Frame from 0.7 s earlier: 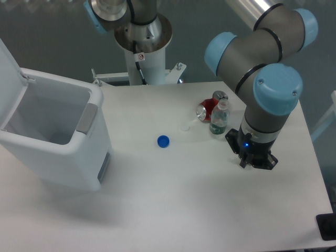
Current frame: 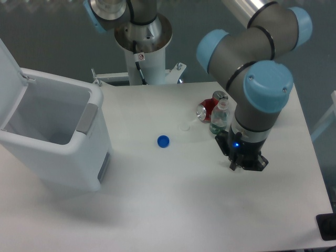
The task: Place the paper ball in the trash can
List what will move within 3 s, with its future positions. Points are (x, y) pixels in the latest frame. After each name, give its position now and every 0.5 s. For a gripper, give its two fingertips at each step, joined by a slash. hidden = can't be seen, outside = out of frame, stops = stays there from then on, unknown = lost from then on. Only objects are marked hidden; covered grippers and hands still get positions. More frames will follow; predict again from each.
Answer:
white paper ball: (234, 167) (169, 144) (104, 120) hidden hidden hidden hidden
gripper: (235, 166)/(235, 166) (186, 147)/(186, 147) (104, 117)/(104, 117) (54, 95)/(53, 94) (56, 107)/(29, 81) (137, 120)/(106, 102) (215, 147)/(186, 130)

